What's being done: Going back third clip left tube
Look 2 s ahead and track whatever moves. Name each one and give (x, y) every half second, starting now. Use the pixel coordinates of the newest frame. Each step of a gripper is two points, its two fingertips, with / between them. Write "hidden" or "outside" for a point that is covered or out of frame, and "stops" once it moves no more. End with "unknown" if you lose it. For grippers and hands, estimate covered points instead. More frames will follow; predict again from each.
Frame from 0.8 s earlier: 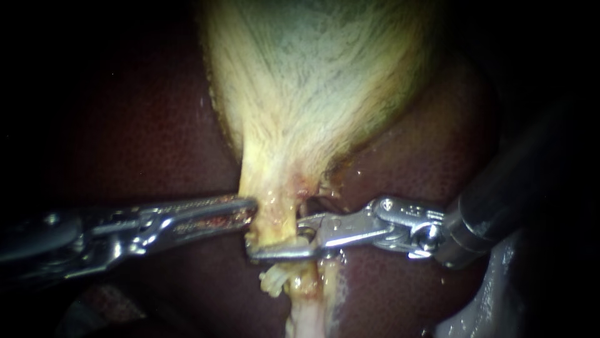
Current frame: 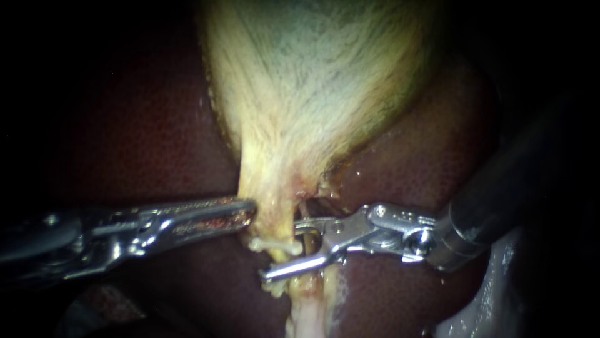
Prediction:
white surgical clip: (276, 246) (279, 243) (278, 242) (291, 241) (302, 240)
yellowish cystic duct tube: (285, 252) (285, 252) (285, 252) (295, 251) (303, 251)
left gripper: (256, 205)/(250, 220) (254, 204)/(249, 219) (253, 203)/(248, 218) (272, 206)/(267, 220) (288, 208)/(282, 223)
right gripper: (262, 277)/(260, 230) (310, 262)/(301, 215) (366, 231)/(357, 177) (368, 230)/(360, 176) (369, 230)/(362, 175)

